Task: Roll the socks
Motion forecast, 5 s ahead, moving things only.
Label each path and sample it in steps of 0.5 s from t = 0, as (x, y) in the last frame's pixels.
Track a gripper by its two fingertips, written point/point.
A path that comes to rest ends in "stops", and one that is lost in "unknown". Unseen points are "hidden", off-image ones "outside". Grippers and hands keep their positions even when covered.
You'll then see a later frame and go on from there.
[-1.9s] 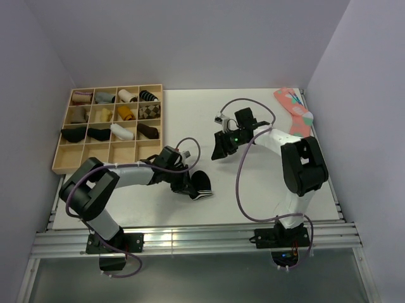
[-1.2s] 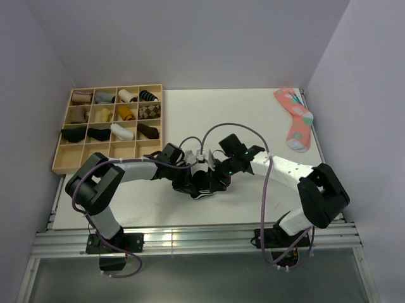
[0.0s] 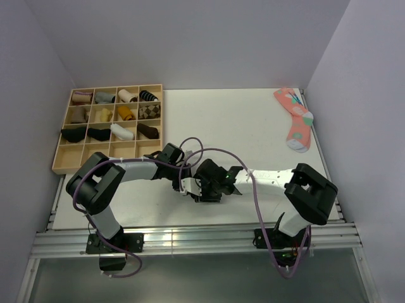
black sock with white stripes: (202, 185) (202, 186) (203, 186) (205, 187) (207, 188) (208, 189) (209, 189) (210, 189) (212, 188) (212, 189) (209, 193)
robot's left gripper: (197, 194)/(197, 194) (197, 194)/(197, 194) (195, 192)/(195, 192) (196, 193)/(200, 192) (191, 189)/(197, 189) (197, 189)/(202, 191) (203, 192)/(208, 195) (206, 194)/(207, 195) (212, 192)/(212, 192) (209, 193)/(209, 193) (204, 197)/(204, 197)
robot's right gripper: (207, 200)/(206, 192) (206, 195)/(205, 193) (206, 195)/(206, 194) (209, 197)/(209, 196) (211, 199)/(211, 198) (212, 200)/(213, 199) (213, 199)/(213, 199) (213, 199)/(214, 199) (215, 197)/(216, 196) (216, 175)/(219, 173) (228, 173)/(230, 170)

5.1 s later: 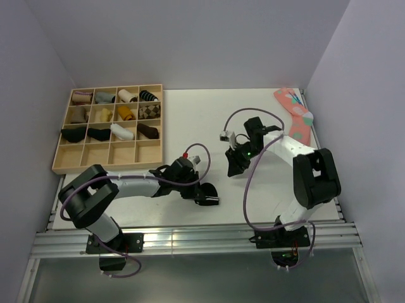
robot's right gripper: (228, 176)/(230, 171) (219, 192)/(219, 186) (218, 202)/(217, 196) (215, 209)/(214, 202) (214, 209)/(213, 203) (213, 205)/(213, 197) (214, 205)/(213, 196) (215, 208)/(213, 200) (215, 207)/(213, 200) (212, 201)/(212, 199) (213, 203)/(213, 201)

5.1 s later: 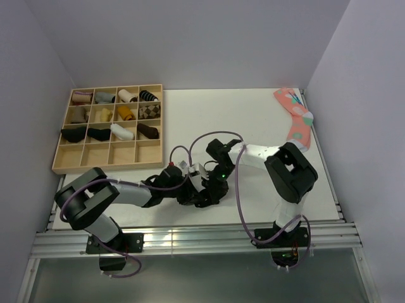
black sock with white stripes: (206, 198) (207, 197) (209, 197) (211, 197) (212, 197) (215, 196) (218, 194) (218, 194) (214, 197) (215, 200) (215, 201)
robot's left gripper: (203, 199)/(204, 199) (201, 197)/(202, 197) (193, 191)/(199, 192) (201, 196)/(208, 199) (203, 196)/(209, 199) (213, 194)/(213, 194) (217, 193)/(217, 193) (213, 193)/(213, 193) (209, 196)/(209, 196) (212, 201)/(212, 201) (211, 201)/(211, 201)
robot's right gripper: (213, 202)/(213, 201) (213, 200)/(213, 199) (215, 202)/(216, 201) (216, 202)/(217, 201) (216, 202)/(217, 201) (220, 203)/(221, 202) (220, 194)/(224, 189) (227, 179)/(230, 172) (226, 198)/(226, 188) (222, 207)/(221, 197) (221, 210)/(219, 201)

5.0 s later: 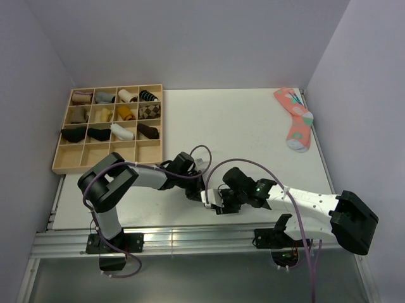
robot's left gripper: (211, 201)/(211, 201) (210, 202)/(210, 202) (209, 203)/(209, 203) (204, 201)/(208, 199) (194, 194)/(199, 192) (191, 197)/(198, 198) (196, 197)/(203, 199) (200, 194)/(207, 199) (205, 191)/(212, 196) (211, 198)/(217, 205) (214, 199)/(219, 207)

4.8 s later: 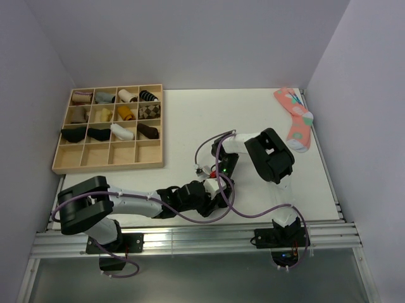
black sock with white stripes: (220, 200) (222, 200) (225, 199) (227, 198) (228, 198) (229, 198) (229, 198) (229, 197) (216, 193) (195, 184) (177, 165)
robot's left gripper: (212, 199)/(218, 207) (214, 199)/(220, 207) (217, 197)/(223, 206) (220, 197)/(226, 205) (221, 197)/(227, 204) (223, 197)/(227, 202) (224, 197)/(228, 202) (223, 196)/(228, 200) (209, 193)/(213, 196) (189, 185)/(193, 186) (167, 167)/(171, 167)
robot's right gripper: (223, 206)/(224, 205) (225, 206)/(226, 205) (227, 206)/(228, 205) (230, 204)/(230, 203) (231, 202)/(232, 201) (231, 201)/(232, 200) (229, 197)/(232, 196) (229, 175)/(234, 172) (230, 170)/(236, 166) stops

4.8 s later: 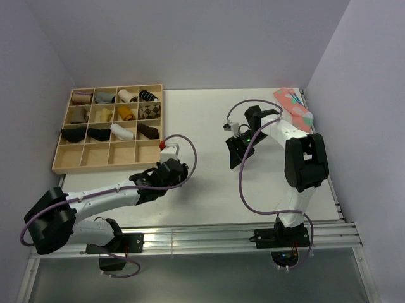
black sock with white stripes: (181, 172) (167, 150) (164, 147) (166, 151) (160, 150) (155, 150) stops
robot's left gripper: (175, 174)/(179, 174) (144, 148)/(148, 147) (137, 151)/(140, 150) (143, 156)/(147, 155) (149, 156)/(153, 154) (151, 154)/(154, 152) (153, 152)/(156, 150) (151, 153)/(158, 149) (150, 154)/(157, 150) (147, 155)/(157, 150) (146, 143)/(157, 137)

